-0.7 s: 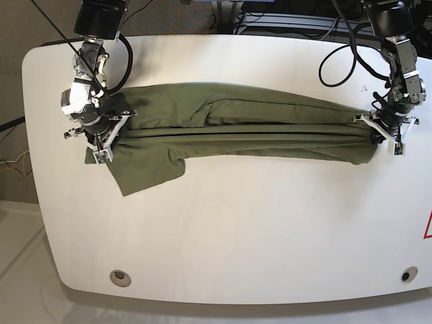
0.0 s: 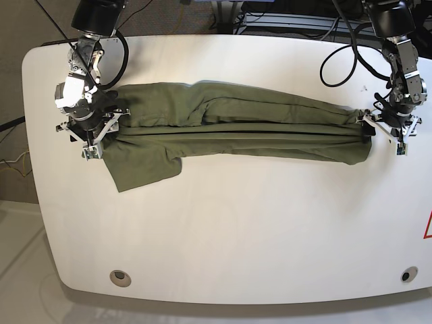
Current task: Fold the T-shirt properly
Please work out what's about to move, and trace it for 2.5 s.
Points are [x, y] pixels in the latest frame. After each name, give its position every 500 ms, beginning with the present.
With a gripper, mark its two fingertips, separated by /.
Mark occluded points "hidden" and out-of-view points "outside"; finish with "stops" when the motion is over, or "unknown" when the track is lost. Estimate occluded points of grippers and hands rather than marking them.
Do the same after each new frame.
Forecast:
robot's left gripper: [390, 146]/[366, 145] [391, 153]/[367, 152] [393, 165]/[368, 163] [393, 164]/[368, 162] [403, 176]/[376, 175] [396, 179]/[369, 177]
robot's right gripper: [112, 135]/[95, 138] [107, 138]/[89, 141] [102, 151]/[83, 155] [108, 142]/[73, 149] [104, 154]/[70, 160] [102, 159]/[67, 166]

